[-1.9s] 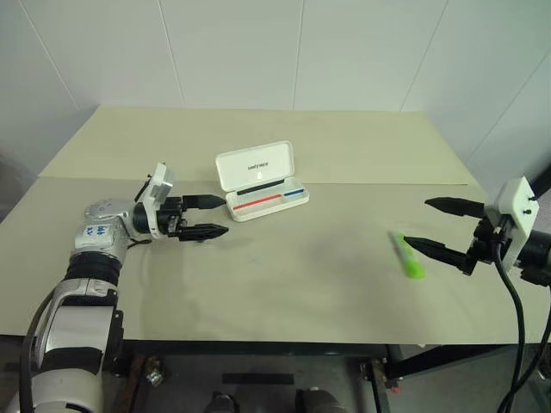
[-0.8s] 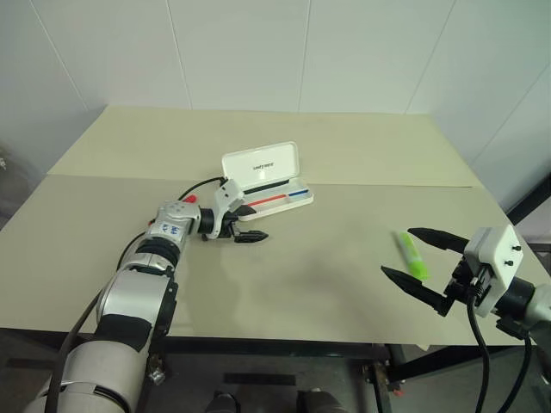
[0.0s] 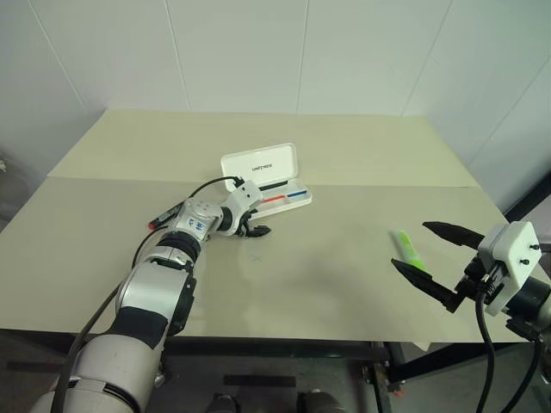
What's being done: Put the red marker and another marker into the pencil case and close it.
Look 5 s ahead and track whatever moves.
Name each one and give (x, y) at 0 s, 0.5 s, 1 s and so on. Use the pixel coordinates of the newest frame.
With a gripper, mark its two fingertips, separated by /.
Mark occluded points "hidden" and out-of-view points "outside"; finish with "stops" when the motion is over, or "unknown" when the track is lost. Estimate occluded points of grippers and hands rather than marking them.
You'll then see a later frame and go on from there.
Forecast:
white pencil case: (267, 182) (258, 182) (270, 187) (277, 214) (276, 232) (274, 238) stops
left gripper: (258, 211)/(271, 230) (255, 213)/(261, 222) (256, 221)/(259, 228) (253, 248)/(256, 256) (254, 267)/(256, 275) (261, 272)/(258, 306) (238, 209)/(247, 246) (183, 192)/(205, 217) (160, 205)/(184, 218) (154, 217)/(175, 227) (163, 221)/(171, 227)
right gripper: (422, 224)/(391, 259) (421, 214)/(392, 250) (420, 210)/(394, 247) (418, 214)/(393, 251) (414, 220)/(390, 256) (408, 221)/(385, 257) (398, 218)/(378, 255) (375, 207)/(359, 248) (373, 212)/(358, 252) (383, 213)/(366, 252) (388, 210)/(370, 250)

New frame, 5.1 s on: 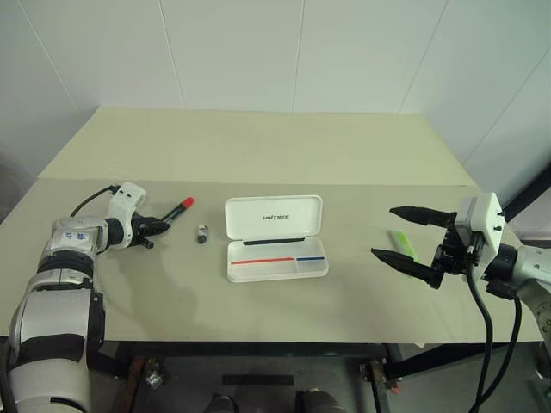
black marker with red cap: (172, 215) (223, 185) (271, 208) (277, 226) (280, 246) (280, 246) (279, 246) (275, 245) stops
green highlighter: (405, 254) (405, 254) (405, 254) (405, 254) (405, 254) (405, 254) (404, 253) (402, 252) (402, 251) (412, 235) (344, 231)
left gripper: (165, 222)/(170, 226) (209, 188)/(212, 197) (252, 207)/(255, 218) (262, 222)/(265, 234) (270, 234)/(274, 250) (278, 228)/(281, 259) (259, 217)/(255, 253) (228, 214)/(225, 249) (221, 210)/(217, 246) (218, 208)/(214, 242) (207, 216)/(205, 249)
right gripper: (389, 210)/(370, 250) (395, 207)/(376, 247) (402, 208)/(382, 248) (409, 211)/(386, 250) (414, 213)/(390, 251) (422, 217)/(394, 251) (430, 240)/(396, 259) (415, 246)/(382, 255) (407, 245)/(382, 249) (414, 228)/(396, 232) (341, 224)/(332, 236)

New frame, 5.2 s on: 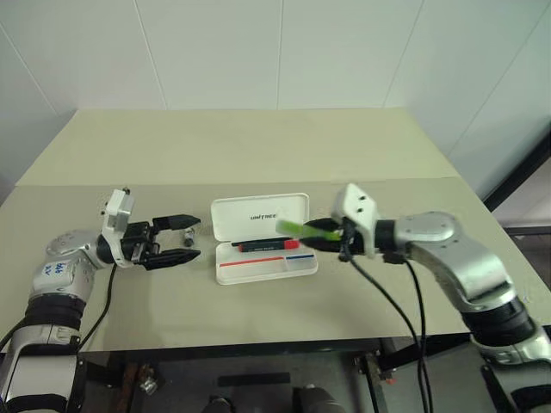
green highlighter: (309, 231) (262, 253) (251, 260) (252, 264) (254, 268) (255, 268) (256, 268) stops
small gray eraser: (190, 237) (190, 237) (190, 237) (190, 237) (190, 237) (190, 237) (190, 237) (190, 237) (190, 237) (186, 235) (186, 209)
left gripper: (201, 220)/(201, 252) (196, 238)/(192, 272) (188, 238)/(186, 274) (188, 239)/(186, 275) (190, 240)/(187, 276) (186, 233)/(192, 265) (177, 222)/(197, 243) (175, 220)/(203, 230) (182, 230)/(211, 239) (179, 232)/(198, 237) (181, 207)/(193, 211)
right gripper: (304, 224)/(299, 240) (248, 243)/(254, 262) (240, 247)/(245, 270) (240, 247)/(245, 276) (240, 248)/(246, 281) (255, 244)/(257, 288) (286, 236)/(281, 284) (315, 225)/(304, 267) (324, 221)/(312, 260) (333, 217)/(321, 255) (352, 221)/(340, 259)

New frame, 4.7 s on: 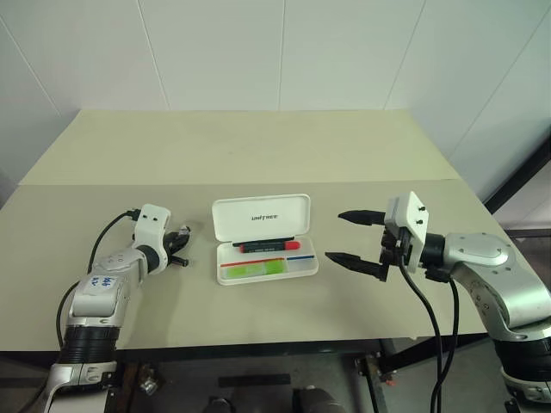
white pencil case: (263, 239) (271, 239) stops
small gray eraser: (182, 234) (188, 193) (230, 215) (273, 238) (311, 257) (309, 260) stops
left gripper: (177, 232)/(189, 235) (183, 190)/(195, 195) (227, 211)/(236, 219) (270, 233)/(277, 243) (308, 250)/(313, 262) (311, 242)/(317, 273) (311, 208)/(319, 247) (247, 172)/(255, 210) (218, 185)/(221, 197) (206, 171)/(208, 175) (232, 188)/(233, 191)
right gripper: (337, 215)/(325, 253) (362, 225)/(350, 263) (374, 231)/(364, 271) (386, 236)/(378, 278) (396, 240)/(389, 283) (397, 238)/(388, 280) (395, 233)/(385, 276) (380, 230)/(372, 273) (373, 217)/(364, 260) (374, 211)/(367, 253) (375, 210)/(367, 252)

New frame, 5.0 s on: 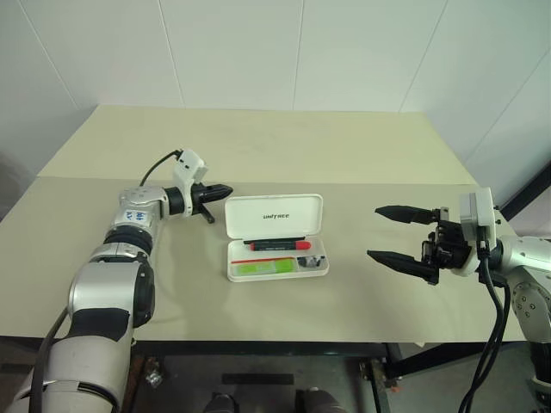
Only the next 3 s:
white pencil case: (275, 238) (277, 250) (278, 256) stops
left gripper: (232, 188)/(233, 191) (241, 225)/(240, 229) (256, 235)/(254, 238) (269, 231)/(267, 234) (282, 226)/(280, 230) (262, 206)/(263, 220) (239, 190)/(244, 217)
right gripper: (375, 210)/(367, 252) (380, 213)/(370, 254) (388, 206)/(382, 247) (387, 206)/(382, 248) (385, 206)/(382, 250) (392, 207)/(388, 249) (400, 204)/(395, 246)

